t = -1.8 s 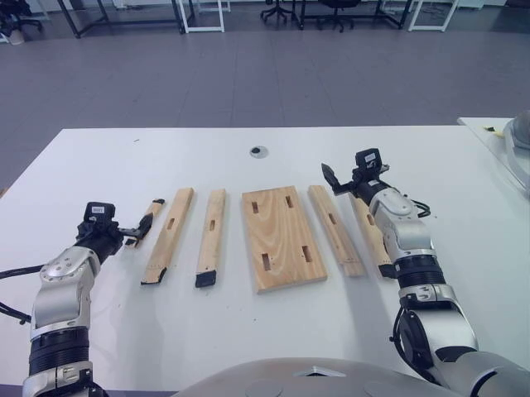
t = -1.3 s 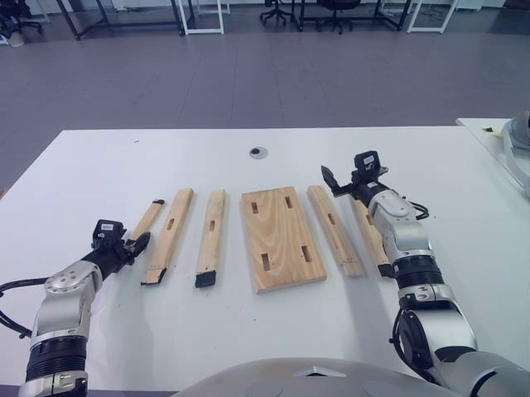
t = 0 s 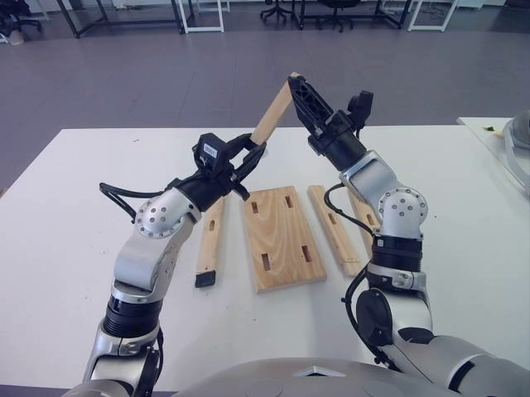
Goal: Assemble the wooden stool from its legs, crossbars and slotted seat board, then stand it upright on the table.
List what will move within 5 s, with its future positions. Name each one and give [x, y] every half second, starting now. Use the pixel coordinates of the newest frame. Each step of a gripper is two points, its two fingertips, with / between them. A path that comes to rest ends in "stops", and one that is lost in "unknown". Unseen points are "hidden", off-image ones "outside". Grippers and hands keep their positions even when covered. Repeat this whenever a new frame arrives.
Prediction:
short wooden crossbar: [274, 112] [280, 124] [316, 153] [343, 180] [344, 196] [345, 200] [350, 201] [354, 202] [351, 203] [322, 149] [294, 128]
plain wooden leg: [335, 229] [335, 229] [335, 229] [335, 229] [336, 229] [340, 230] [344, 230] [348, 230] [347, 230] [312, 173] [269, 148]
left gripper: [252, 134]/[266, 143] [256, 142]/[269, 151] [234, 137]/[258, 151] [208, 132]/[239, 147] [189, 130]/[220, 141] [188, 129]/[220, 141] [188, 132]/[220, 143] [189, 134]/[220, 144] [191, 134]/[223, 146] [219, 126]/[241, 125] [221, 107]/[236, 102]
right gripper: [289, 77]/[301, 76] [294, 87]/[304, 88] [326, 123]/[337, 124] [350, 156]/[362, 158] [349, 174]/[363, 177] [344, 183]/[360, 184] [339, 203]/[364, 199] [333, 224]/[369, 214] [340, 237]/[367, 227] [313, 189]/[332, 178] [280, 175]/[298, 157]

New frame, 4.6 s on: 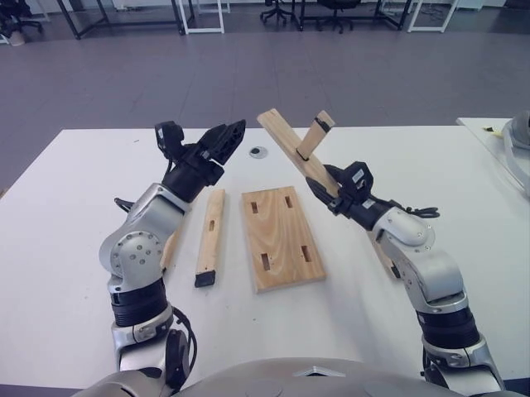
short wooden crossbar: [316, 136] [289, 127] [282, 151] [234, 184] [231, 193] [227, 202] [231, 208] [241, 210] [263, 226] [272, 230] [267, 225]
plain wooden leg: [304, 159] [261, 146] [249, 153] [200, 203] [196, 212] [192, 221] [193, 223] [200, 220] [218, 224] [225, 221] [220, 215]
slotted wooden seat board: [282, 237] [282, 237] [282, 237] [282, 237] [276, 237] [269, 237] [267, 237] [267, 237] [271, 240] [274, 236] [271, 231]
left gripper: [226, 124]/[245, 120] [220, 103]/[234, 98] [208, 118]/[220, 114] [159, 183]/[166, 177] [155, 190]/[163, 184] [151, 197]/[160, 191] [152, 198]/[165, 191] [160, 194]/[178, 184] [188, 203]/[208, 195] [199, 206]/[221, 197] [146, 143]/[187, 136]
right gripper: [306, 177]/[325, 165] [273, 175]/[291, 156] [272, 179]/[292, 159] [325, 222]/[344, 195] [319, 238]/[333, 210] [312, 254]/[323, 224] [309, 259]/[319, 229] [311, 257]/[322, 227] [318, 258]/[329, 228] [316, 258]/[327, 228] [308, 254]/[321, 225]

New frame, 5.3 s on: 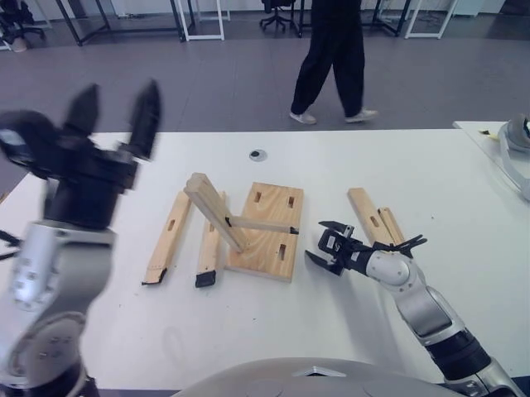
short wooden crossbar: [263, 225] [264, 225] [263, 225] [269, 223] [278, 220] [287, 218] [287, 218] [287, 218] [287, 218] [287, 218] [280, 217]
plain wooden leg: [217, 213] [218, 213] [217, 213] [222, 212] [231, 209] [239, 206] [239, 206] [239, 206] [239, 206] [240, 206] [235, 204]
slotted wooden seat board: [267, 231] [267, 231] [267, 231] [271, 229] [278, 227] stops
wooden leg with black-taped end: [211, 237] [212, 237] [211, 237] [217, 235] [226, 233] [236, 232] [229, 80] [267, 58] [267, 64] [334, 142] [372, 199]
left gripper: [94, 84]/[154, 80] [147, 212]/[194, 209] [184, 252]/[217, 252] [196, 256]/[219, 256] [205, 255]/[229, 255] [215, 255]/[238, 255] [190, 112]/[221, 127] [221, 91]/[249, 112] [223, 97]/[251, 116] [184, 164]/[220, 175] [175, 219]/[213, 226]
right gripper: [305, 251]/[319, 222] [308, 237]/[323, 212] [306, 232]/[321, 207] [307, 219]/[324, 198] [313, 200]/[332, 184] [318, 182]/[340, 170] [303, 30]/[319, 28] [303, 0]/[319, 0] [307, 0]/[323, 0] [368, 96]/[380, 97] [398, 163]/[407, 164]

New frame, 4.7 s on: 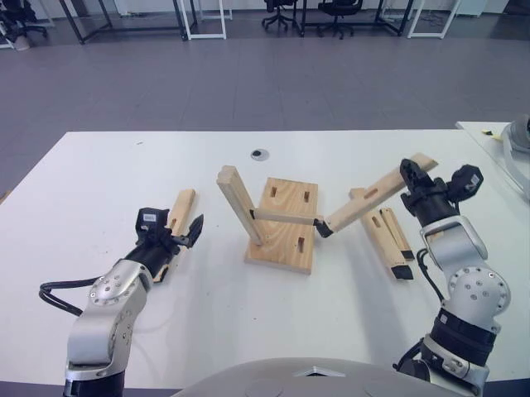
short wooden crossbar: [287, 218] [275, 216] [275, 212] [278, 206] [275, 205] [272, 206] [272, 206] [272, 206] [272, 206] [275, 205] [282, 204]
plain wooden leg: [241, 206] [231, 202] [231, 207] [236, 212] [232, 212] [229, 212] [229, 212] [229, 212] [229, 212] [232, 211] [240, 211]
slotted wooden seat board: [284, 224] [279, 224] [269, 221] [264, 218] [262, 217] [260, 218] [260, 218] [260, 218] [260, 218] [262, 217] [265, 218]
wooden leg with black-taped end: [375, 195] [369, 202] [352, 192] [346, 177] [348, 176] [337, 185] [329, 188] [331, 185] [332, 184] [327, 184] [323, 183]
left gripper: [161, 211]/[203, 214] [183, 224]/[220, 234] [200, 233]/[235, 247] [189, 223]/[226, 234] [173, 204]/[213, 208] [165, 191]/[207, 192] [164, 187]/[206, 188] [165, 188]/[208, 190] [167, 190]/[210, 191] stops
right gripper: [403, 160]/[412, 161] [394, 165]/[404, 166] [378, 161]/[387, 162] [370, 145]/[380, 147] [373, 141]/[383, 143] [361, 148]/[371, 151] [350, 149]/[360, 152] [353, 146]/[364, 150] [356, 146]/[367, 150] [345, 146]/[360, 152] [332, 146]/[352, 153]

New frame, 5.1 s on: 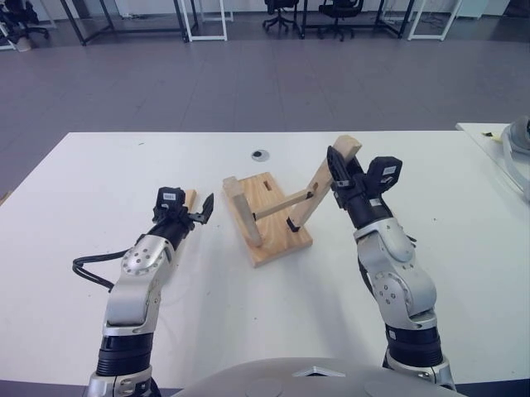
short wooden crossbar: [284, 203] [290, 202] [291, 201] [291, 201] [287, 200] [282, 199] [276, 202] [267, 211] stops
plain wooden leg: [243, 212] [251, 211] [253, 211] [256, 210] [255, 209] [248, 208] [238, 208] [224, 208] stops
wooden leg with black-taped end: [323, 183] [326, 184] [325, 184] [324, 181] [321, 178] [316, 177] [313, 183] [313, 199] stops
left gripper: [171, 192]/[213, 193] [174, 191]/[216, 193] [175, 189]/[217, 190] [175, 190]/[217, 191] [179, 198]/[221, 202] [177, 201]/[218, 206] [177, 209]/[217, 216] [194, 202]/[228, 217] [160, 163]/[209, 164] [151, 152]/[204, 148] [100, 71]/[163, 72]
right gripper: [330, 146]/[350, 154] [331, 149]/[353, 156] [327, 151]/[349, 156] [314, 176]/[339, 173] [308, 175]/[337, 165] [314, 196]/[337, 182] [318, 219]/[332, 202] [302, 221]/[320, 200] [325, 155]/[349, 145] [332, 129]/[360, 120] [360, 54]/[392, 49]

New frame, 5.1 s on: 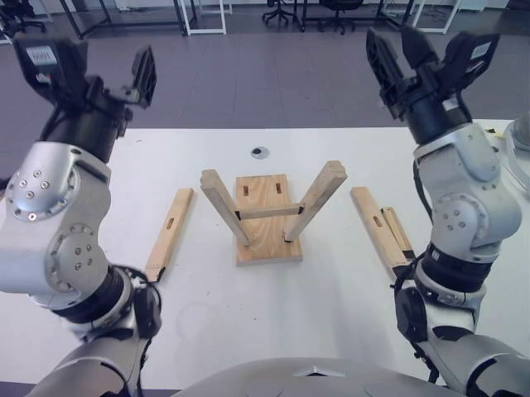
short wooden crossbar: [269, 212] [266, 210] [265, 208] [267, 213] [253, 222] [256, 220] [228, 192] [227, 185] [243, 176] [263, 166] [275, 160]
plain wooden leg: [225, 208] [223, 207] [221, 204] [221, 205] [222, 194] [226, 194] [234, 163] [241, 156] stops
slotted wooden seat board: [266, 218] [265, 216] [263, 213] [268, 217] [282, 234] [286, 234] [269, 233] [269, 233] [273, 232] [276, 230] [278, 228]
wooden leg with black-taped end: [315, 201] [311, 200] [311, 198] [313, 206] [287, 241] [290, 241] [213, 210] [202, 201] [238, 185] [282, 165] [308, 153]
left gripper: [83, 43]/[149, 45] [181, 112]/[225, 116] [156, 205]/[198, 208] [203, 215]/[234, 232] [191, 189]/[217, 205] [208, 237]/[228, 265] [198, 177]/[213, 200] [214, 214]/[235, 239] [209, 209]/[236, 230] [198, 187]/[230, 202] [190, 174]/[226, 186]
right gripper: [369, 29]/[402, 26] [306, 123]/[329, 114] [319, 197]/[341, 180] [298, 244]/[311, 220] [323, 237]/[325, 211] [325, 200]/[335, 181] [332, 217]/[336, 194] [319, 213]/[324, 192] [338, 216]/[349, 200] [367, 221]/[386, 211] [384, 225]/[407, 218]

